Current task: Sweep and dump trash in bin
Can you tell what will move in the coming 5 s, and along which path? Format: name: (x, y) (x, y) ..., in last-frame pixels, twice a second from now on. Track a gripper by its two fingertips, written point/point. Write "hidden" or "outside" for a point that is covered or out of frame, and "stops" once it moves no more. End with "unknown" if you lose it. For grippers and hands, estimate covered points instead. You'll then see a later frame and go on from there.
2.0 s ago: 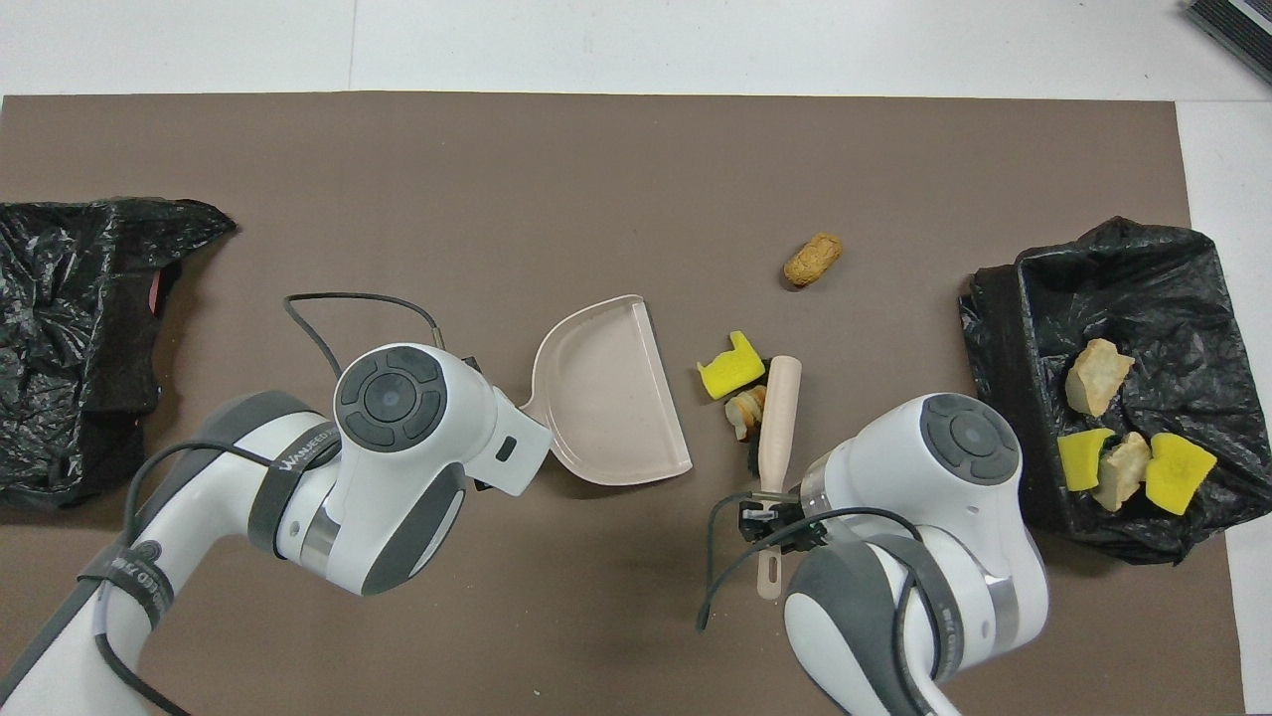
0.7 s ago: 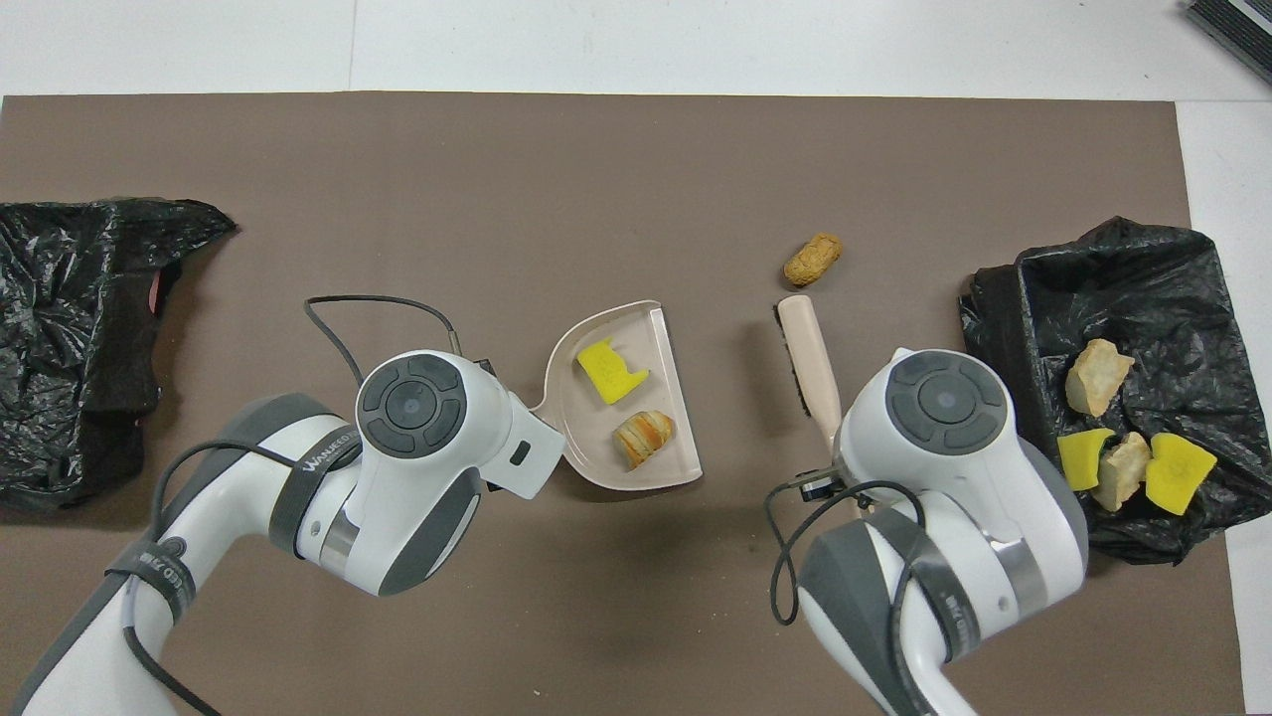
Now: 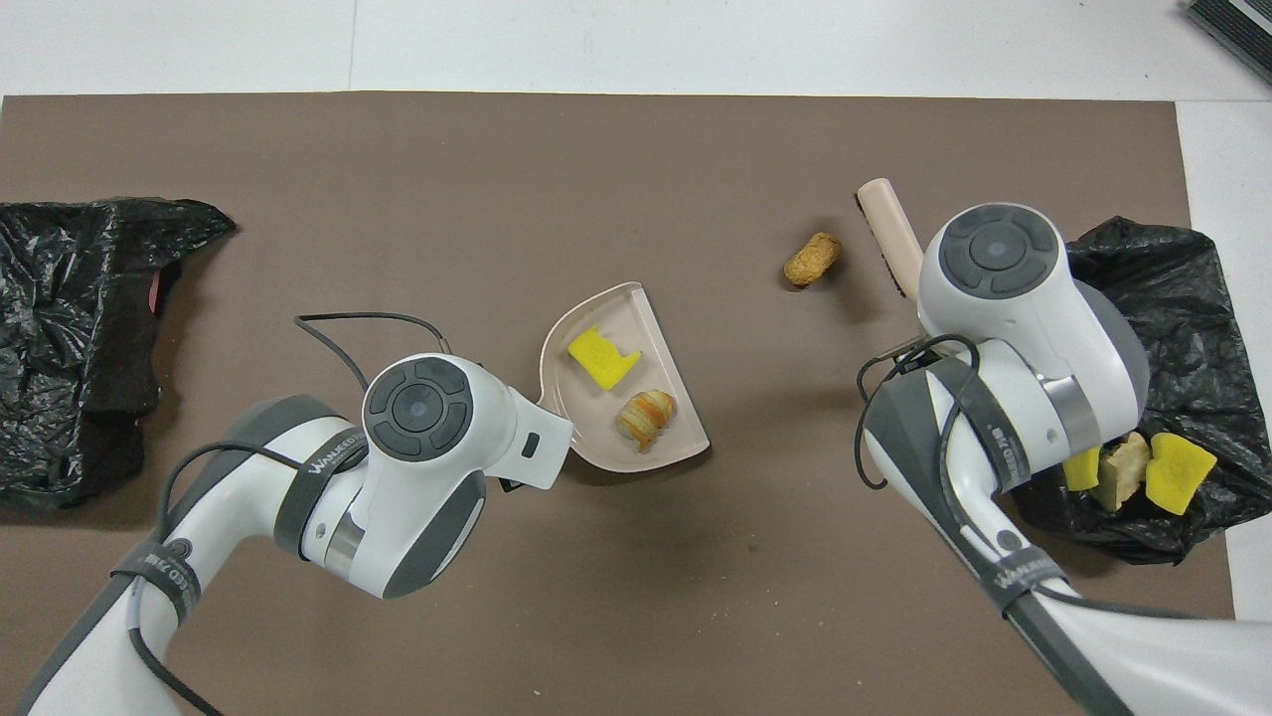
beige dustpan: (604, 388) (602, 386) (600, 386) (602, 388) (604, 388) (604, 388) (603, 389) (590, 386) (477, 333) (349, 303) (224, 317)
beige hand brush: (924, 298) (902, 279) (745, 334) (712, 368) (708, 348) (703, 357) (703, 373) (718, 387) (699, 495) (671, 575) (657, 578)
yellow sponge piece: (602, 358) (598, 356) (594, 358) (596, 358) (602, 356) (601, 357) (591, 370) (574, 372) (464, 321) (342, 288) (228, 298)
striped pastry piece: (646, 416) (644, 412) (642, 414) (644, 416) (646, 416) (646, 414) (645, 420) (633, 420) (522, 375) (399, 355) (277, 374)
brown nugget: (811, 259) (810, 259) (690, 318) (668, 328) (672, 328) (659, 332) (641, 347) (623, 351) (515, 300) (396, 269) (280, 283)
robot's left gripper: (517, 437)/(507, 415) (518, 440)/(507, 418) (516, 445)/(505, 423) (516, 444)/(506, 422) (518, 441)/(508, 418) (519, 441)/(508, 419) (518, 441)/(509, 419) (487, 425)/(479, 402) (367, 369)/(361, 345) (214, 341)/(212, 313) (24, 356)/(25, 327)
robot's right gripper: (971, 336)/(949, 345) (926, 334)/(906, 341) (778, 402)/(759, 405) (750, 434)/(730, 436) (775, 382)/(755, 387) (797, 378)/(778, 385) (714, 458)/(695, 459) (761, 463)/(740, 466) (720, 582)/(698, 584) (691, 646)/(669, 648) (669, 652)/(647, 653)

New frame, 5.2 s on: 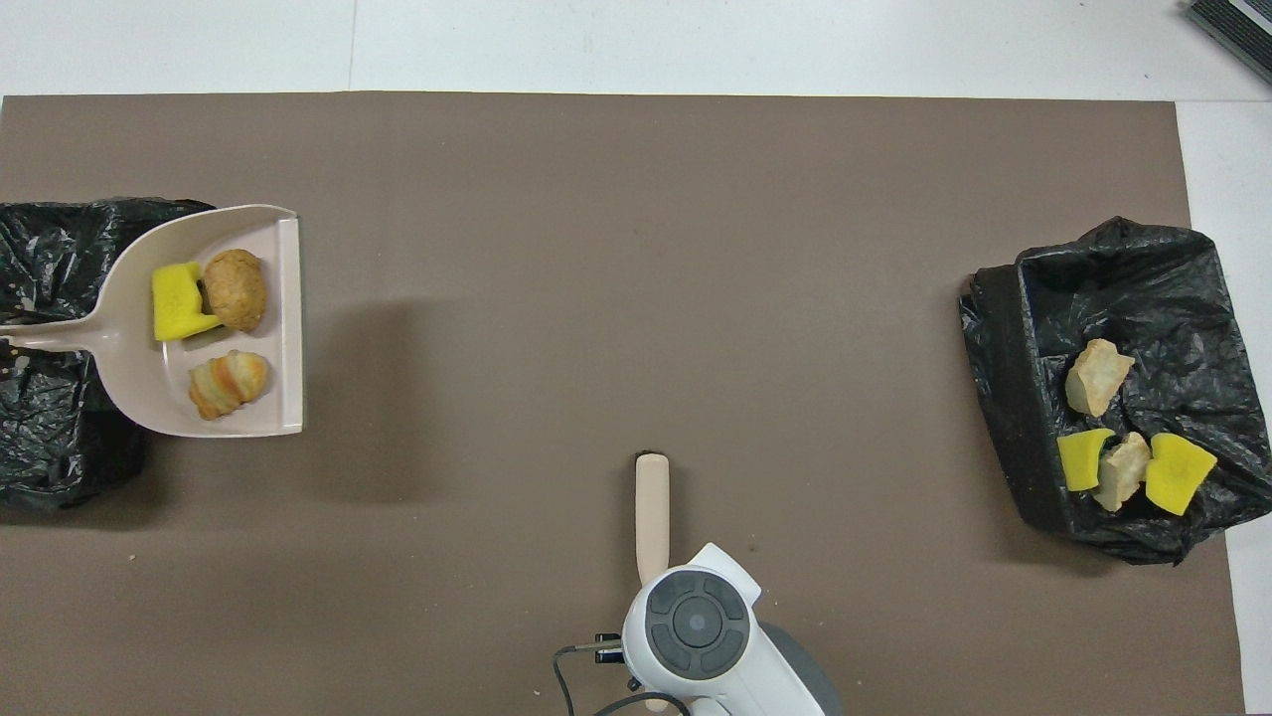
beige dustpan: (175, 322) (8, 328) (2, 308) hidden hidden (2, 342) (69, 290) (199, 262) (439, 273) (575, 289) (622, 289)
striped pastry piece: (229, 382) (20, 382) hidden (14, 376) (44, 368) (54, 366) hidden (54, 366) hidden (54, 366) (54, 366)
brown nugget: (235, 288) (18, 294) hidden (34, 310) (29, 312) (28, 312) hidden hidden hidden (28, 312) (28, 312)
robot's left gripper: outside outside outside outside outside outside outside (220, 359)/(191, 347) (424, 380)/(394, 373) (600, 373)/(573, 374) (642, 367)/(618, 368)
robot's right gripper: (670, 653)/(638, 654) (697, 558)/(619, 551) (782, 422)/(695, 403) (971, 349)/(866, 340) (1058, 325)/(943, 313) (1059, 316)/(944, 310) (1116, 335)/(996, 330) (1158, 352)/(1038, 345) (1167, 349)/(1048, 348) (1172, 346)/(1052, 344) (1163, 342)/(1044, 335)

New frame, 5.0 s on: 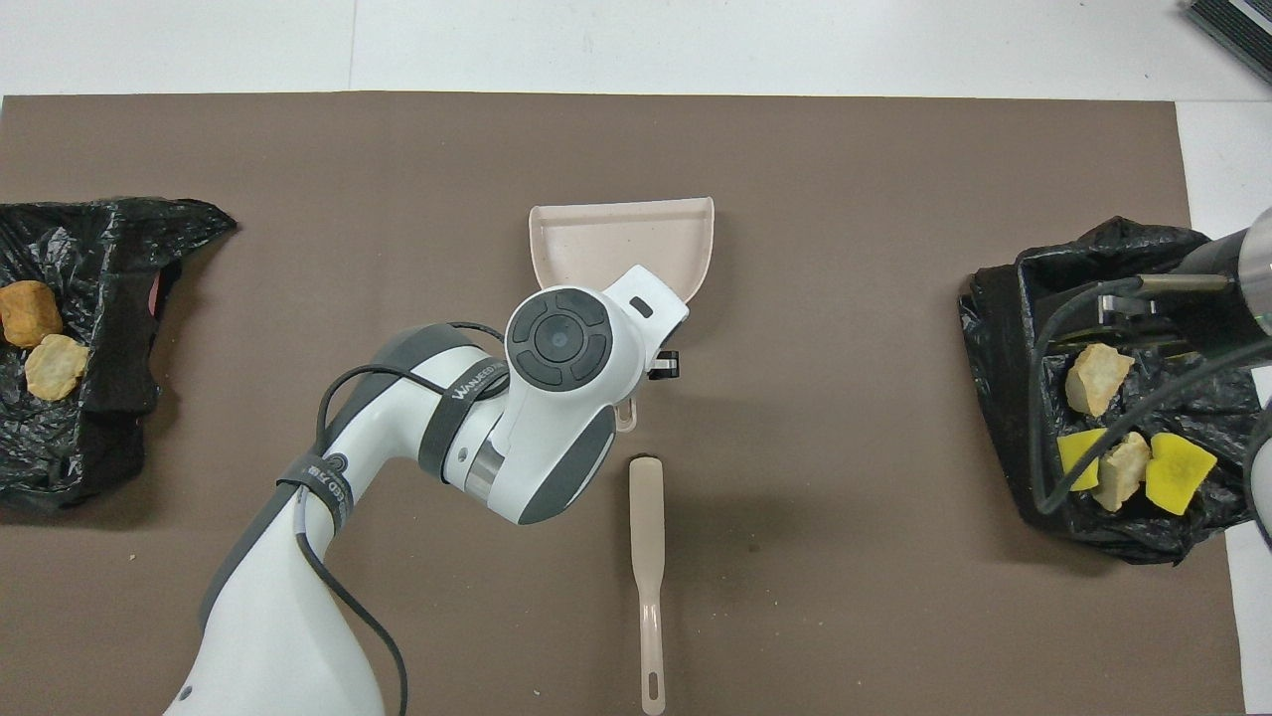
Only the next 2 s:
robot's left gripper: (642, 367)/(617, 368) (640, 332)/(568, 341) (503, 269)/(425, 276) (324, 254)/(242, 251) (211, 282)/(123, 275)
robot's right gripper: (1164, 342)/(1044, 335) (1173, 341)/(1053, 333) (1189, 341)/(1069, 331) (1178, 341)/(1059, 332) (1175, 341)/(1056, 333)

